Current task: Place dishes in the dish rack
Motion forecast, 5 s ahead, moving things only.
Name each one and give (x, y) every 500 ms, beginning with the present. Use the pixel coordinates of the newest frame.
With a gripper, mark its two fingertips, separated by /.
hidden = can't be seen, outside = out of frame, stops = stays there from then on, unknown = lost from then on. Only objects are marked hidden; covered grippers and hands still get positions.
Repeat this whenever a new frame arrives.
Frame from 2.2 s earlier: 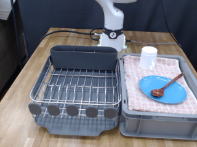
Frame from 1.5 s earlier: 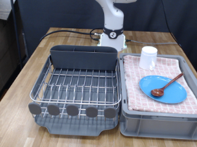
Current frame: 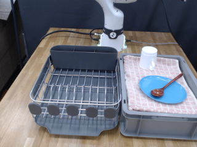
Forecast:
gripper: outside/(180, 1) (161, 5)/(185, 8) (170, 5)/(194, 9) (172, 20)/outside (167, 42)/(191, 46) (166, 45)/(189, 51) (172, 55)/(195, 62) (174, 63)/(196, 71) (172, 67)/(193, 74) (166, 71)/(186, 78) (162, 75)/(182, 82)

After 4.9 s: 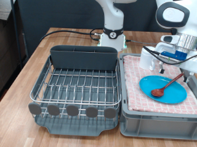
gripper: (162, 74)/(183, 81) (160, 77)/(180, 84) (165, 80)/(175, 83) (170, 82)/(172, 83) (171, 82)/(171, 82) (173, 76)/(173, 76) (178, 70)/(178, 70) (178, 67)/(183, 68) (169, 67)/(188, 73) (166, 74)/(187, 81) (162, 79)/(182, 86)

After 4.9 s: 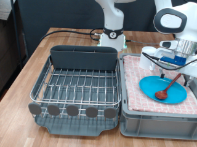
brown wooden spoon: (168, 88) (168, 87) (168, 87) (172, 78) (167, 65) (157, 51) (144, 47) (131, 39) (124, 36) (112, 36) (105, 37)
gripper: (163, 78)/(183, 85) (163, 82)/(177, 87) (168, 84)/(171, 85) (174, 76)/(176, 77) (173, 61)/(175, 62) (165, 50)/(167, 51) (152, 46)/(153, 47) (136, 38)/(137, 39) (129, 35)/(130, 36) (115, 36)/(115, 37) (110, 37)/(110, 37)

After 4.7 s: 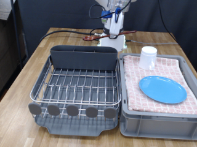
brown wooden spoon: (107, 36) (104, 38) (100, 41) (96, 47) (92, 52) stops
gripper: (111, 36)/(111, 37) (109, 37)/(109, 38) (106, 38)/(106, 39) (100, 41)/(100, 42) (94, 44)/(93, 48) (95, 36)/(94, 43) (107, 28)/(112, 35) (126, 23)/(138, 30) (129, 26)/(145, 32) (137, 28)/(155, 34) (142, 40)/(162, 46)

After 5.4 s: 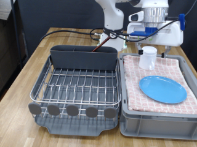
blue plate: (163, 90) (163, 90) (163, 90) (163, 90) (163, 90) (163, 90) (164, 90) (169, 91) (173, 93) (173, 94) (165, 90)
gripper: (142, 54)/(162, 57) (138, 62)/(158, 65) (136, 68)/(155, 70) (137, 72)/(155, 72) (140, 76)/(159, 77) (141, 80)/(160, 80) (141, 82)/(161, 83) (144, 83)/(160, 84) (149, 84)/(153, 84) (149, 85)/(150, 85) (144, 78)/(145, 79)

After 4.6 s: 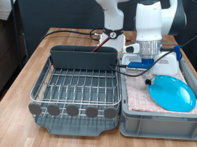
blue plate: (172, 93) (163, 90) (154, 81) (144, 72) (132, 59) (117, 53) (92, 49) (68, 46) (67, 48) (64, 52) (61, 56)
gripper: (149, 84)/(149, 84) (143, 77)/(143, 77) (135, 69)/(136, 70) (130, 57)/(130, 57) (118, 38)/(118, 38) (111, 35)/(111, 35) (79, 29)/(79, 29) (57, 27)/(57, 27) (57, 30)/(57, 30) (53, 31)/(53, 31) (50, 34)/(50, 34)

